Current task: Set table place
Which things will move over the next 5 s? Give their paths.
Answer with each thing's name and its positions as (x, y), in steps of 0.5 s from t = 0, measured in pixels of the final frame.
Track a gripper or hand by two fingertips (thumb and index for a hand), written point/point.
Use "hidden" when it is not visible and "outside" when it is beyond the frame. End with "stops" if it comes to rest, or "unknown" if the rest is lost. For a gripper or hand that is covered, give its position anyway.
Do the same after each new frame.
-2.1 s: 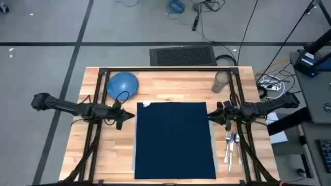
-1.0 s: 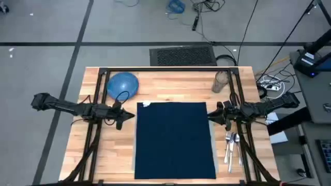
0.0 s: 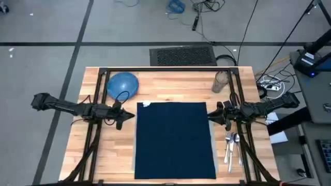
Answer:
left gripper: (134, 116)/(134, 115) (134, 116)/(134, 115) (133, 108)/(133, 107) (130, 99)/(130, 98) (128, 90)/(128, 89) (122, 76)/(121, 75) (130, 85)/(132, 83) (143, 106)/(147, 104) (145, 112)/(151, 109) stops
right gripper: (207, 117)/(207, 115) (207, 116)/(207, 114) (211, 107)/(212, 106) (216, 98)/(217, 96) (221, 88)/(222, 86) (239, 69)/(240, 66) (236, 70)/(238, 68) (230, 81)/(232, 80) (219, 98)/(222, 95) (208, 111)/(208, 104) (206, 113)/(204, 105)

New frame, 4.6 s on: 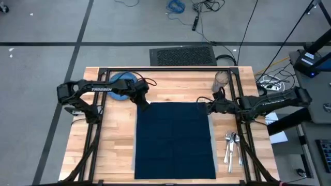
left gripper: (142, 112)/(149, 108) (143, 111)/(149, 108) (143, 111)/(150, 107) (143, 111)/(151, 107) (141, 112)/(148, 108) (141, 111)/(147, 108) (142, 111)/(147, 109) (143, 110)/(146, 109) (145, 109)/(147, 108) (150, 107)/(151, 106) (153, 105)/(154, 104)

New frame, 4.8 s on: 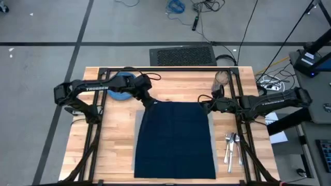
navy blue cloth napkin: (175, 140) (175, 140) (176, 139) (176, 136) (171, 122) (169, 110) (167, 103) stops
left gripper: (152, 106)/(154, 105) (154, 105)/(155, 104) (155, 104)/(157, 103) (155, 99)/(157, 98) (150, 82)/(152, 81) (154, 70)/(155, 69) (155, 63)/(157, 62) (154, 59)/(156, 58) (152, 61)/(156, 58) (153, 70)/(158, 66) (158, 88)/(163, 85)
operator's hand: outside outside outside outside outside (138, 178)/(132, 175) (140, 170)/(134, 167) (141, 167)/(134, 163) (140, 168)/(134, 164) (140, 169)/(133, 164) outside

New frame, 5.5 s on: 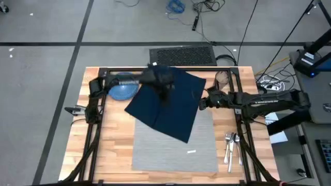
navy blue cloth napkin: (167, 102) (167, 102) (169, 104) (172, 107) (176, 111) (176, 111) (176, 112) (176, 112) (174, 115) (168, 122) (161, 122)
light grey placemat: (174, 141) (174, 141) (174, 142) (173, 144) (171, 148) (170, 148) (170, 148) (170, 148) (171, 153) stops
left gripper: (163, 106)/(168, 104) (169, 121)/(175, 118) (170, 126)/(176, 124) (168, 126)/(174, 124) (164, 128)/(169, 127) (161, 137)/(166, 135) (160, 142)/(164, 141) (160, 145)/(164, 144) (157, 150)/(159, 150) (142, 157)/(144, 157) (128, 149)/(131, 149)
right gripper: (201, 110)/(199, 103) (197, 104)/(195, 99) (197, 109)/(195, 104) (199, 120)/(196, 115) (202, 130)/(199, 125) (202, 121)/(202, 115) (203, 121)/(205, 116) (203, 129)/(207, 124) (203, 133)/(208, 128) stops

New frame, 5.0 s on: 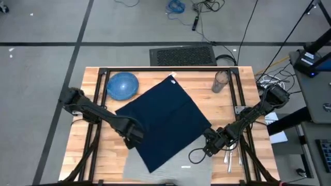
left gripper: (128, 149)/(131, 149) (150, 124)/(153, 124) (159, 106)/(162, 105) (166, 97)/(168, 96) (167, 100)/(170, 99) (164, 109)/(167, 108) (157, 115)/(160, 114) (147, 118)/(150, 117) (137, 117)/(141, 115) (127, 111)/(133, 108) (123, 108)/(130, 105)
right gripper: (203, 133)/(208, 129) (201, 131)/(205, 126) (197, 122)/(201, 117) (196, 120)/(200, 115) (196, 119)/(200, 114) (197, 118)/(200, 112) (196, 119)/(200, 113) (194, 122)/(198, 116) (194, 122)/(198, 116) (195, 129)/(194, 123) (196, 135)/(192, 129)

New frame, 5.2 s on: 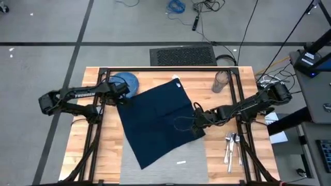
left gripper: (124, 108)/(130, 105) (125, 109)/(130, 106) (127, 109)/(130, 107) (130, 111)/(132, 109) (133, 113)/(135, 111) (136, 115)/(138, 113) (139, 116)/(140, 114) (140, 116)/(142, 114) (139, 116)/(141, 114) (136, 117)/(138, 116) (134, 118)/(136, 117)
right gripper: (196, 134)/(192, 128) (195, 129)/(191, 123) (193, 123)/(190, 118) (189, 111)/(185, 106) (185, 97)/(180, 92) (180, 83)/(175, 79) (179, 86)/(174, 82) (178, 86)/(174, 82) (176, 85)/(174, 83) (181, 92)/(179, 91) (187, 100)/(185, 98)

